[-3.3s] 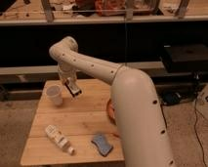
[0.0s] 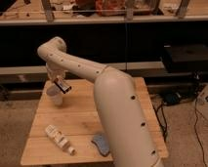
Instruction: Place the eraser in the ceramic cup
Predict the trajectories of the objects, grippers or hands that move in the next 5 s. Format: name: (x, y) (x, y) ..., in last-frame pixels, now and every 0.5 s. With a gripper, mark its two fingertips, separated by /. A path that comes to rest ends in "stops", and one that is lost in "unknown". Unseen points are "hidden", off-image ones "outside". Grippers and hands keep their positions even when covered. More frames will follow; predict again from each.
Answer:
black and white eraser: (60, 82) (60, 82) (59, 82) (57, 82) (55, 81) (52, 78) (48, 77) (46, 77) (46, 79) (47, 81) (48, 82)
robot's right gripper: (59, 79)/(55, 81) (59, 79)/(54, 81) (58, 79)/(54, 81) (56, 77)/(52, 80) (54, 76)/(50, 78) (50, 74)/(46, 75) (46, 72)/(43, 74) (43, 73)/(40, 75) (43, 75)/(40, 77) (44, 76)/(37, 82) (47, 72)/(36, 82)

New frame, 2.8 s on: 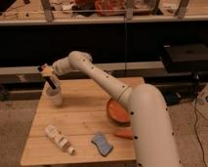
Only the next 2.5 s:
black and white eraser: (49, 77) (46, 77) (46, 78) (46, 80) (47, 82) (48, 83)
robot's right gripper: (48, 72)/(44, 74) (44, 73)/(41, 74) (42, 74)/(40, 76) (43, 76)/(38, 80) (47, 72)/(37, 81) (48, 72)/(36, 82)

